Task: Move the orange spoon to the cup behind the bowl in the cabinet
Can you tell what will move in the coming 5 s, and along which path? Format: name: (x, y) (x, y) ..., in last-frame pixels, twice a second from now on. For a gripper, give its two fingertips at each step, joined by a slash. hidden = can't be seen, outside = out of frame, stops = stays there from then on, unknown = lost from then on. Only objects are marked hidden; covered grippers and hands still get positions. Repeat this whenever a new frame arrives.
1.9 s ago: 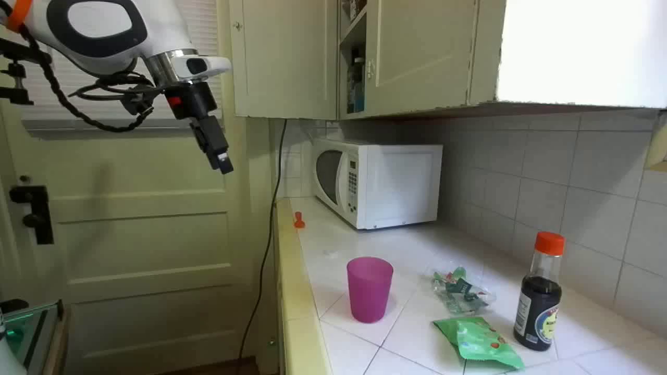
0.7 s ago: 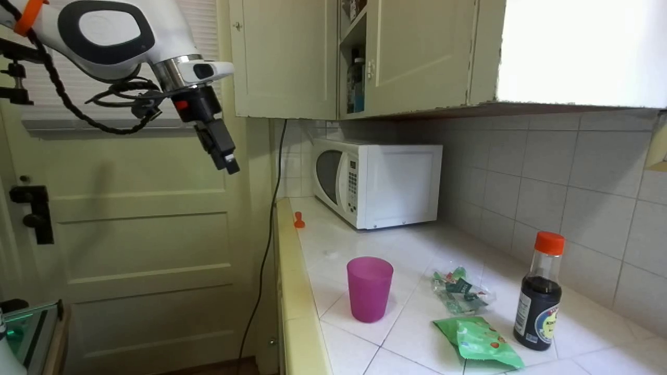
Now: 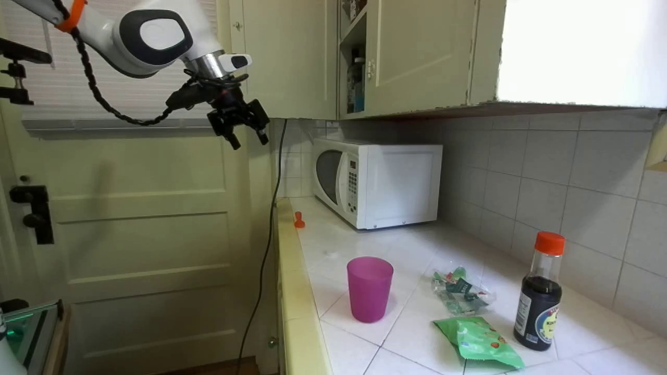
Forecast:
gripper: (265, 144)/(239, 149) (274, 145)/(244, 150) (276, 162)/(249, 164) (283, 169)/(257, 171) (301, 181)/(274, 184) (305, 196)/(280, 199) (306, 209)/(282, 210) (310, 206)/(285, 207) (311, 209)/(286, 210) (311, 213)/(290, 215) (306, 217)/(299, 217)

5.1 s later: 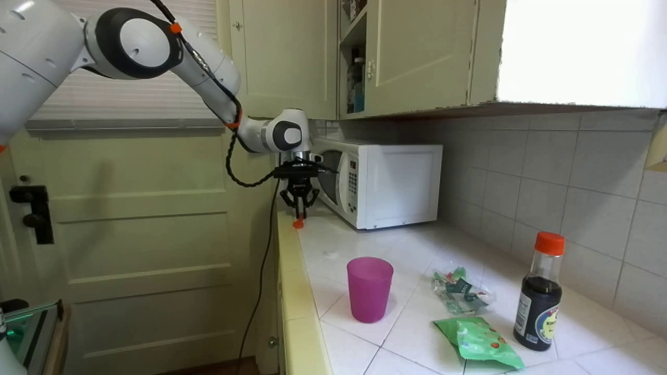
orange plastic spoon: (299, 221) (299, 209) (286, 187) (290, 169) (298, 121) (294, 64) (292, 49) hidden hidden (325, 0) (323, 2)
gripper: (305, 217)/(299, 218) (307, 207)/(301, 207) (293, 182)/(287, 182) (301, 163)/(296, 161) (309, 113)/(304, 111) (301, 53)/(297, 52) (299, 39)/(295, 39) outside outside outside outside

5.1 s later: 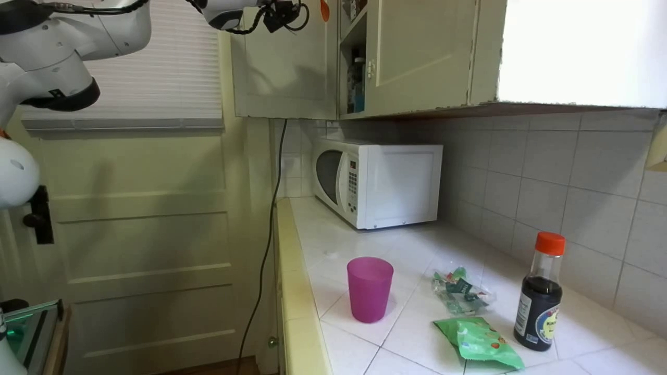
orange plastic spoon: (323, 2) (326, 6) (332, 14) (337, 20) (342, 26) (341, 28) (337, 29) (343, 42) (348, 51) (348, 52) (346, 44)
gripper: outside outside (335, 7)/(332, 10) (351, 18)/(348, 21) (351, 25)/(347, 28) (333, 12)/(330, 17) (331, 20)/(329, 25) (337, 38)/(335, 43) (343, 46)/(341, 52) (341, 45)/(339, 51) (338, 35)/(336, 41)

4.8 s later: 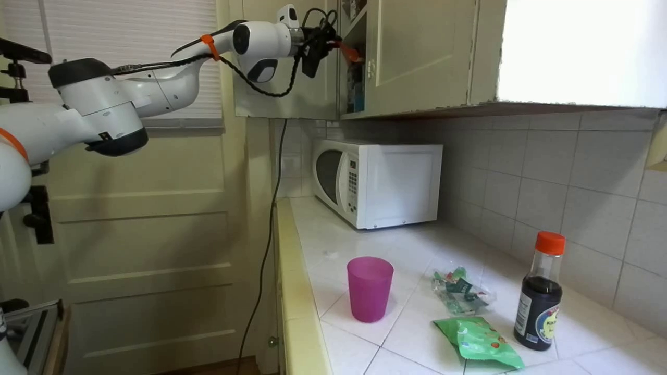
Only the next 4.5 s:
gripper: (340, 43)/(338, 49) (337, 30)/(336, 37) (343, 40)/(342, 46) (349, 50)/(347, 57) (355, 53)/(354, 59) (361, 56)/(359, 62) (368, 56)/(365, 61) (369, 48)/(361, 65) (357, 19)/(351, 41) (350, 30)/(343, 46)

